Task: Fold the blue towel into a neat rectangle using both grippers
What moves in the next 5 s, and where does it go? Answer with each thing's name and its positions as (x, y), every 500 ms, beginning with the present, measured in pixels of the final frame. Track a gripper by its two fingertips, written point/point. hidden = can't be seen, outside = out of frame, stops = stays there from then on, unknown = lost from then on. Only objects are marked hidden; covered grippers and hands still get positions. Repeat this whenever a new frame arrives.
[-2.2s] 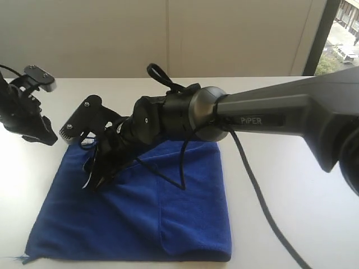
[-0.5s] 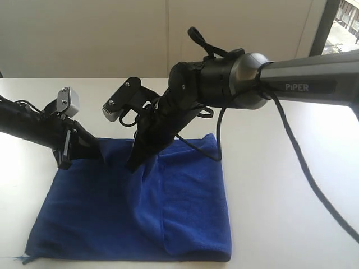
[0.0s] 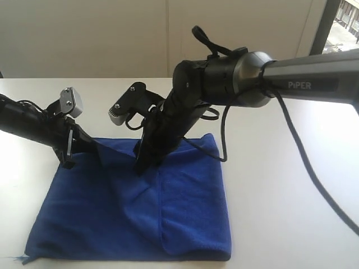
blue towel: (135, 202) (135, 201) (135, 201) (134, 200) (134, 199) (134, 199) (126, 192) stops
robot's left gripper: (95, 129)/(96, 131) (94, 128)/(95, 130) (94, 128)/(95, 130) (94, 109)/(95, 111) (106, 90)/(107, 92) (101, 93)/(102, 95) (88, 83)/(89, 85) (89, 90)/(90, 92) stops
robot's right gripper: (141, 165)/(155, 146) (149, 178)/(157, 158) (150, 173)/(152, 169) (145, 151)/(146, 151) (121, 140)/(122, 139) (75, 160)/(76, 159) (30, 205)/(30, 205) (48, 210)/(57, 198) (70, 214)/(80, 195) (74, 210)/(84, 192) (79, 211)/(84, 201)

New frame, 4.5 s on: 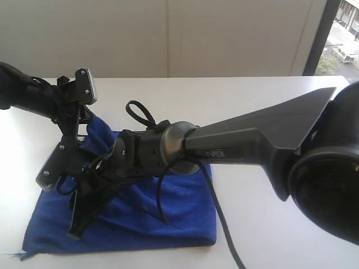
blue towel: (125, 191) (125, 191) (126, 191) (127, 191) (126, 191) (124, 191) (122, 191) (119, 192) (115, 193) (112, 194) (109, 194)
robot's left gripper: (90, 91)/(91, 93) (90, 91)/(91, 93) (90, 91)/(91, 93) (91, 92)/(92, 94) (91, 92)/(92, 94) (89, 91)/(89, 93) (81, 88)/(82, 90) (74, 90)/(75, 92) (62, 97)/(62, 99) (57, 104)/(57, 106) (50, 105)/(50, 108)
robot's right gripper: (74, 210)/(84, 192) (79, 211)/(84, 201) (82, 216)/(88, 199) (92, 211)/(95, 203) (85, 188)/(85, 187) (80, 177)/(80, 176) (60, 207)/(60, 206) (56, 204)/(56, 203) (49, 203)/(49, 201) (55, 225)/(56, 224) (47, 222)/(47, 221)

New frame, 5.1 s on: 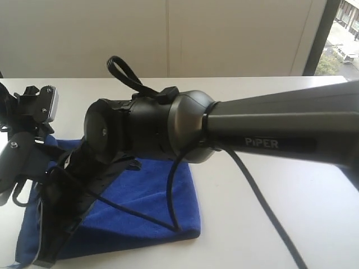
blue towel: (109, 194) (108, 194) (108, 194) (110, 193) (119, 190) (130, 186) stops
robot's left gripper: (49, 100)/(50, 112) (43, 88)/(42, 111) (43, 89)/(42, 111) (43, 90)/(42, 112) (41, 90)/(40, 112) (31, 87)/(33, 108) (58, 113)/(59, 113) (80, 196)/(81, 197) (24, 156)/(26, 157) outside outside
robot's right gripper: (46, 224)/(46, 223) (45, 230)/(45, 228) (62, 197)/(71, 178) (151, 169)/(151, 169) (169, 167)/(169, 167) (175, 162)/(175, 162) (179, 149)/(179, 149) (180, 188)/(180, 188) (101, 243)/(103, 235) (69, 256)/(74, 228) (66, 245)/(70, 227)

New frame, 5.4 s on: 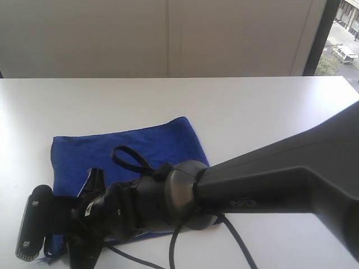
robot's right gripper: (68, 232)/(69, 228) (68, 247)/(72, 228) (69, 231)/(69, 230) (95, 201)/(95, 200) (119, 194)/(119, 194) (129, 193)/(131, 190) (129, 202)/(137, 176) (120, 177)/(137, 157) (155, 191)/(171, 174) (131, 198)/(130, 169) (133, 200)/(127, 173)

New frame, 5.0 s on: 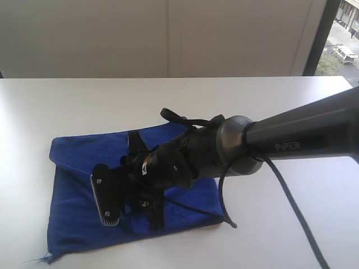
robot's left gripper: outside outside outside outside outside outside outside (28, 101)/(31, 101) (55, 104)/(57, 105) (53, 117)/(67, 119) (60, 119)/(62, 120)
robot's right gripper: (133, 200)/(127, 173) (116, 175)/(120, 149) (122, 179)/(124, 171) (115, 169)/(115, 169) (70, 217)/(70, 217) (51, 227)/(51, 227) (77, 177)/(77, 176) (167, 161)/(167, 161) (174, 174)/(174, 174) (173, 171)/(173, 171) (171, 168)/(171, 168)

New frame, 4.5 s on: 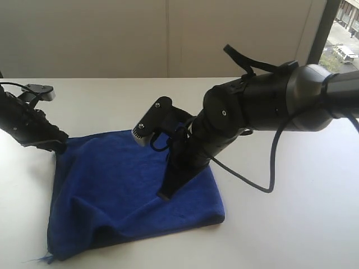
blue towel: (132, 186) (129, 184) (125, 181) (124, 180) (123, 180) (121, 180) (121, 180) (121, 180) (121, 180) (120, 180) (119, 177)
robot's left gripper: (53, 117)/(68, 119) (60, 119)/(62, 120) (55, 104)/(57, 104) (49, 102)/(59, 104) (50, 105)/(59, 107) (52, 111)/(61, 112) (51, 111)/(61, 113) (48, 111)/(65, 114) (49, 112)/(65, 116) (55, 112)/(58, 113) (51, 103)/(54, 104)
robot's right gripper: (173, 172)/(173, 172) (171, 168)/(171, 168) (169, 166)/(170, 166) (171, 169)/(171, 169) (184, 194)/(184, 194) (195, 214)/(195, 214) (196, 222)/(196, 222) (188, 202)/(188, 202) (186, 207)/(186, 207) stops

